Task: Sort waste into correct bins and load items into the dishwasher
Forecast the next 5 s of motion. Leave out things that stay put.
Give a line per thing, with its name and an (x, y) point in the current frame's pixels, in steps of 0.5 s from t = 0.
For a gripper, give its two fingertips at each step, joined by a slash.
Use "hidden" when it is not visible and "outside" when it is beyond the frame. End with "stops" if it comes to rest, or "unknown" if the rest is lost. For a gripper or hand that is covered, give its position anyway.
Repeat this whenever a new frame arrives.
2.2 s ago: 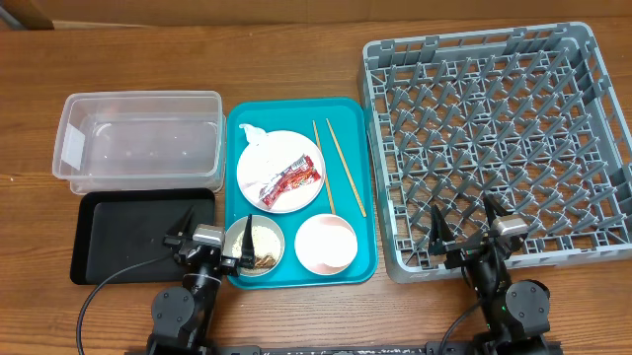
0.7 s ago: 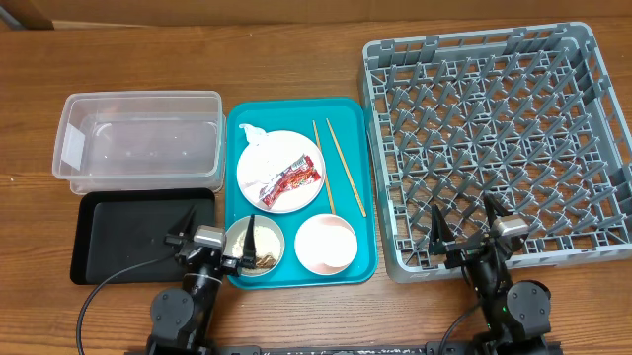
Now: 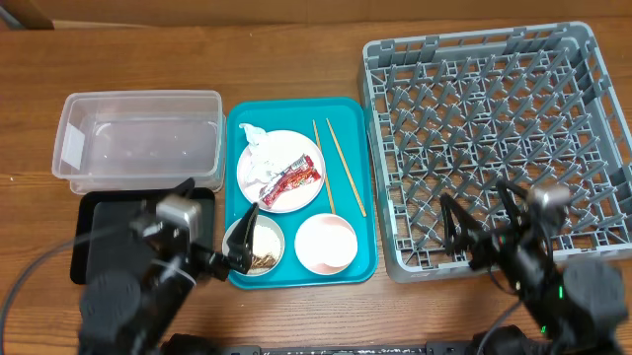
white cup: (329, 244) (329, 244) (329, 244) (334, 245) (340, 247) (329, 209) (319, 171) (320, 161) (352, 160) (416, 167) (448, 199)
small pink dish: (326, 244) (326, 244) (326, 244) (334, 246) (344, 249) stops
robot's left gripper: (196, 180)/(255, 203) (270, 159)/(310, 193) (263, 220)/(313, 233) (295, 221)/(333, 229) (319, 243)/(319, 243) (286, 162)/(286, 162) (305, 154)/(305, 154) (316, 162)/(316, 162) (315, 164)/(320, 163) (273, 163)/(296, 154) (268, 167)/(294, 157)
robot's right gripper: (443, 194)/(495, 180) (400, 165)/(444, 155) (397, 166)/(439, 157) (397, 166)/(439, 157) (394, 167)/(436, 160) (385, 170)/(422, 159) (329, 193)/(339, 159) (331, 187)/(332, 156) (335, 190)/(335, 164) (437, 174)/(466, 184) (436, 195)/(475, 210)

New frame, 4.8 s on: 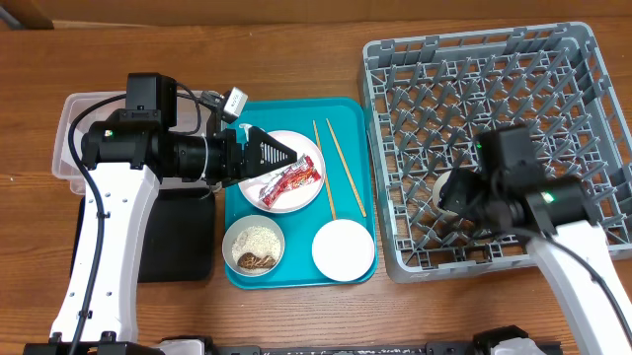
white cup: (450, 191) (445, 211) stops
grey bowl: (254, 245) (254, 245) (254, 245) (254, 245) (251, 243) (253, 239) (251, 220) (215, 217) (192, 207) (181, 205) (173, 206)
brown food scrap: (257, 261) (257, 261) (257, 261) (257, 261) (255, 259) (257, 256) (250, 237) (206, 231) (179, 232) (176, 242) (177, 244)
white rice: (256, 244) (256, 244) (256, 244) hidden hidden hidden hidden (206, 228) (180, 235) (181, 236) (176, 233)
robot's left gripper: (270, 165)/(295, 156) (279, 176)/(309, 171) (278, 224)/(321, 232) (273, 239)/(294, 239) (280, 246)/(282, 246) (283, 240)/(284, 240) (289, 218)/(289, 218) (217, 207)/(217, 207) (191, 191)/(191, 191) (165, 195)/(164, 195) (165, 195)/(165, 195)
robot's right gripper: (445, 192)/(476, 205) (428, 176)/(478, 197) (427, 136)/(472, 156) (424, 141)/(466, 160) (423, 143)/(466, 162) (423, 144)/(465, 163) stops

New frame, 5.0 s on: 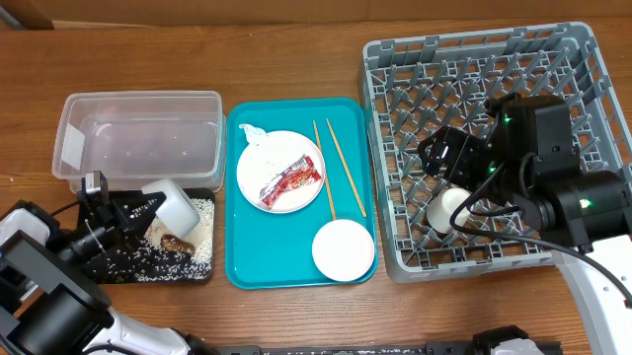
grey bowl: (173, 206) (244, 198) (281, 210) (262, 245) (272, 253) stops
red wrapper: (289, 180) (289, 180) (289, 180) (289, 180) (289, 180) (289, 182) (294, 193) (209, 164) (174, 158) (166, 155) (166, 155)
robot's left gripper: (165, 195)/(165, 195) (255, 175)/(256, 175) (299, 214)/(299, 214) (286, 246)/(289, 246) (272, 201)/(307, 200) (272, 159)/(302, 167) (294, 184)/(294, 184) (204, 127)/(205, 127) (171, 142)/(220, 127) (251, 144)/(292, 151) (270, 171)/(271, 171)

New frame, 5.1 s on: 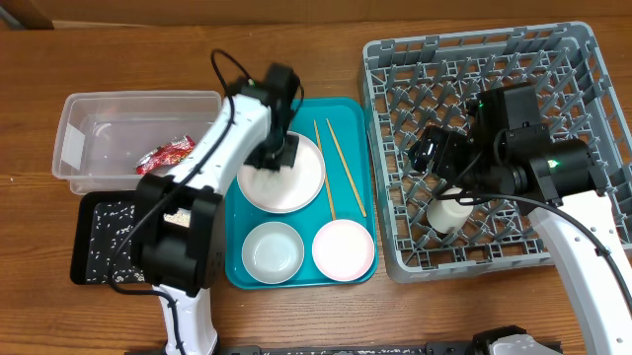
red wrapper: (166, 155) (169, 155) (159, 154) hidden hidden hidden hidden hidden (153, 154) stops
crumpled white napkin: (262, 156) (236, 140) (204, 145) (194, 144) stops
robot's left gripper: (273, 163)/(274, 163) (204, 121)/(204, 121) (175, 126)/(215, 118) (163, 154)/(212, 147) (163, 185)/(215, 182) (181, 203)/(244, 202) (180, 184)/(243, 182) (184, 147)/(244, 156) (189, 187)/(245, 200) (204, 204)/(254, 216) (204, 205)/(254, 217)
robot's right gripper: (411, 153)/(458, 173) (411, 153)/(458, 173) (411, 156)/(455, 174) (361, 188)/(400, 185) (381, 155)/(433, 161) (386, 151)/(437, 160) stops

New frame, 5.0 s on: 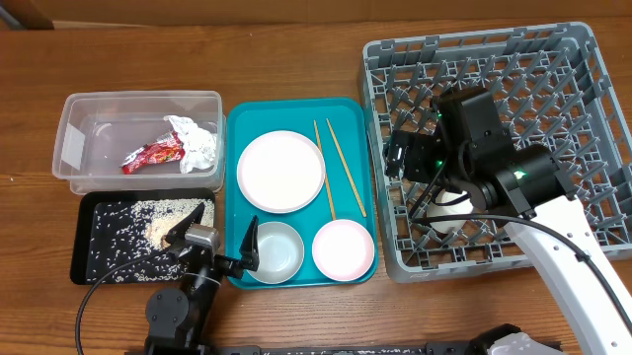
grey bowl: (273, 252) (273, 252) (273, 252) (273, 252) (264, 254) (265, 253) (262, 246) (328, 200) (411, 145) (493, 90) (498, 99)
robot's right gripper: (386, 151)/(437, 161) (348, 172)/(389, 173) (283, 237)/(307, 226) (283, 240)/(300, 233) (287, 243)/(294, 240) (284, 238)/(292, 236) (289, 238)/(289, 238) (322, 200)/(322, 200) (493, 96)/(493, 96) (518, 95)/(519, 96) (508, 106)/(508, 106)

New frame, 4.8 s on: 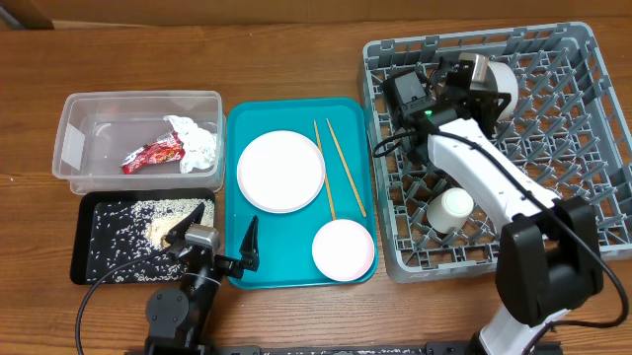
small pink dish: (344, 249) (344, 249) (344, 249) (344, 249) (344, 249) (340, 247) (324, 238) hidden hidden (542, 110) (540, 119)
grey bowl: (497, 91) (495, 109) (475, 119) (453, 142) stops
robot's right gripper: (508, 101)/(509, 101) (509, 116)/(509, 116) (487, 125)/(490, 125) (424, 139)/(454, 132) (331, 204)/(358, 192) (345, 238)/(357, 227) (341, 207)/(341, 207) (452, 96)/(453, 96) (549, 121)/(550, 121) (552, 125)/(552, 125) (548, 140)/(548, 140)

